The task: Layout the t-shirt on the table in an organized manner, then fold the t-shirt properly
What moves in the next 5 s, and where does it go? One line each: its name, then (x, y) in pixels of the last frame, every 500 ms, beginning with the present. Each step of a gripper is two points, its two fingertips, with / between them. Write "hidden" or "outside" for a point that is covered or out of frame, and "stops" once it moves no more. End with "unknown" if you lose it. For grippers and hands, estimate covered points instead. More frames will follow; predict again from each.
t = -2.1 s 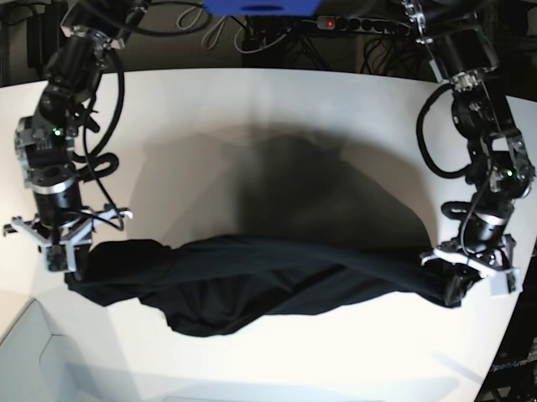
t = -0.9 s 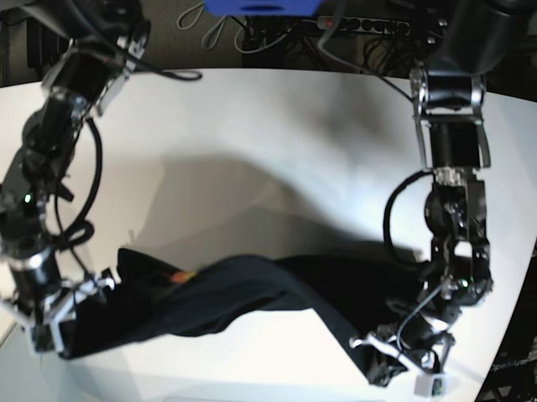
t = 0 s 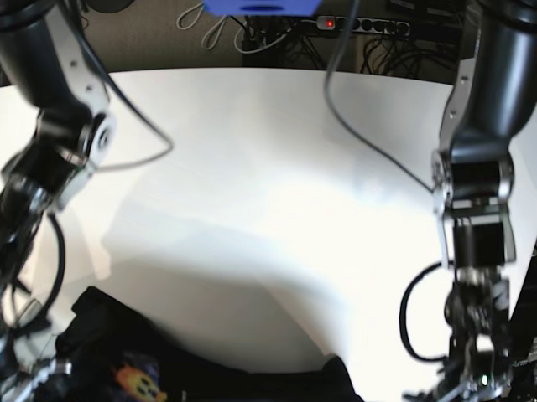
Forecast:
black t-shirt: (193, 398) (226, 292) (230, 251) (231, 242) (233, 234) (233, 232) stops
robot's left gripper: outside (418, 316)/(417, 316) (414, 225)/(413, 225) (427, 212)/(426, 212) (418, 175)/(417, 175) (453, 178)/(425, 180) (462, 195)/(434, 198) stops
robot's right gripper: outside (109, 245)/(107, 246) (129, 160)/(126, 160) (100, 145)/(97, 146) (109, 141)/(91, 146) (129, 124)/(101, 130) (165, 115)/(141, 122) (173, 123)/(150, 130) (170, 123)/(148, 130) (171, 125)/(152, 131) (160, 124)/(158, 125)

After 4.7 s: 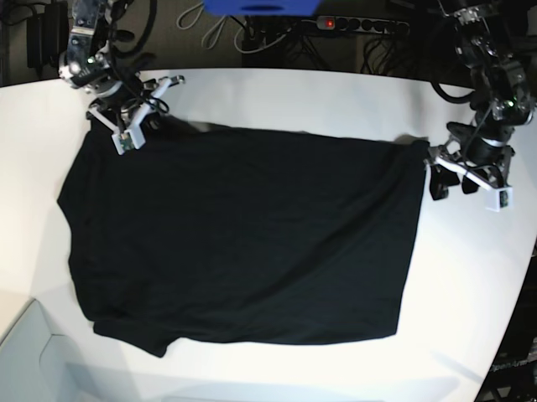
black t-shirt: (233, 232) (232, 228) (231, 224) (231, 222) (230, 220) (231, 219) (234, 219) stops
robot's left gripper: (461, 195)/(434, 198) (464, 202)/(436, 207) (465, 201)/(438, 205) (448, 232)/(421, 236) (428, 214)/(403, 219) (423, 192)/(400, 198) (427, 178)/(404, 183) (438, 195)/(410, 197) (462, 159)/(434, 161) (466, 148)/(429, 154) (443, 139)/(407, 145)
robot's right gripper: (162, 126)/(159, 127) (173, 108)/(171, 109) (187, 88)/(185, 89) (192, 76)/(177, 85) (123, 114)/(103, 121) (128, 149)/(107, 154) (109, 164)/(90, 168) (97, 191)/(77, 196) (95, 152)/(70, 157) (97, 132)/(72, 137) (98, 123)/(73, 128)

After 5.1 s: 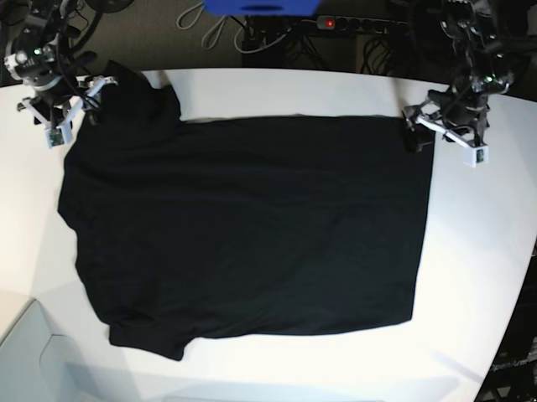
black t-shirt: (237, 218) (237, 218) (237, 218) (237, 218) (237, 218) (240, 237) (241, 254) (240, 259) stops
robot's left gripper: (442, 140)/(407, 146) (433, 138)/(414, 141) (423, 136)/(421, 137) (424, 141)/(423, 141) (426, 144)/(425, 145) (444, 171)/(443, 171) (447, 210)/(446, 210) (430, 235)/(428, 235) (426, 250)/(425, 251) (426, 251)/(425, 251) (432, 249)/(406, 260)
robot's right gripper: (98, 123)/(73, 128) (98, 123)/(73, 128) (98, 123)/(73, 128) (116, 108)/(92, 111) (101, 113)/(100, 113) (88, 160)/(87, 160) (89, 200)/(88, 200) (104, 229)/(102, 229) (105, 235)/(103, 235) (102, 235)/(101, 235) (115, 232)/(96, 234)

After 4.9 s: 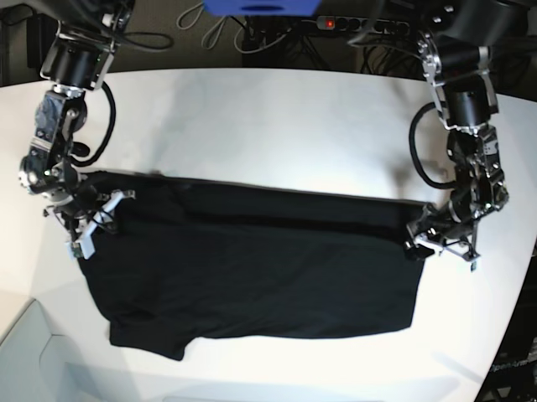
black t-shirt: (239, 260) (239, 260) (239, 260) (239, 260) (239, 260) (239, 259) (239, 260) (237, 272) (235, 293) (239, 295) (238, 284)
robot's left gripper: (429, 249)/(408, 258) (440, 225)/(410, 234) (437, 219)/(407, 229) (423, 222)/(421, 223) (423, 222)/(422, 223) (423, 221)/(422, 222) (424, 218)/(423, 219) (433, 247)/(431, 247) (442, 307)/(441, 307) (443, 311)/(441, 312) (441, 302)/(439, 303)
robot's right gripper: (120, 231)/(107, 233) (99, 213)/(69, 216) (106, 195)/(76, 198) (105, 187)/(77, 190) (98, 184)/(72, 185) (89, 184)/(84, 184) (85, 179)/(81, 179) (72, 203)/(68, 203) (66, 257)/(62, 258) (66, 266)/(63, 267) (65, 249)/(61, 250)

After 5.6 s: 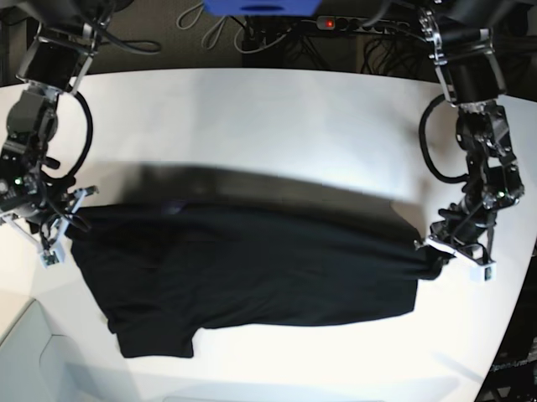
black t-shirt: (237, 271) (240, 258) (246, 224) (249, 207) (252, 197) stops
robot's left gripper: (433, 267)/(431, 267) (442, 240)/(440, 240) (443, 174)/(442, 175) (442, 149)/(441, 150) (443, 138)/(442, 139) (442, 133)/(441, 133) (446, 129)/(432, 131) (473, 139)/(452, 144) (500, 191)/(479, 200) (480, 229)/(465, 242) (442, 256)/(425, 266)
robot's right gripper: (66, 223)/(63, 224) (67, 201)/(63, 202) (83, 149)/(79, 151) (88, 118)/(84, 120) (98, 116)/(95, 118) (84, 119)/(80, 120) (91, 116)/(74, 122) (79, 125)/(62, 129) (55, 151)/(38, 152) (63, 166)/(45, 167) (63, 165)/(45, 166)

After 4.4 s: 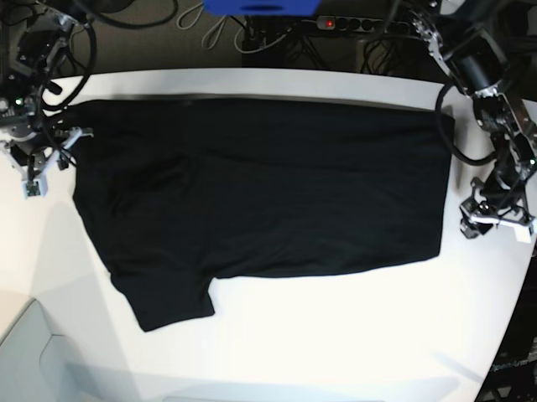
black t-shirt: (249, 194) (249, 194) (249, 194) (247, 193) (242, 192) (233, 191) stops
robot's left gripper: (483, 225)/(467, 238) (442, 256)/(425, 266) (437, 256)/(421, 268) (415, 257)/(413, 258) (391, 259)/(388, 259) (352, 230)/(341, 227) (352, 229)/(336, 223) (364, 212)/(329, 202) (361, 204)/(332, 196) (356, 193)/(337, 188) (345, 194)/(344, 194)

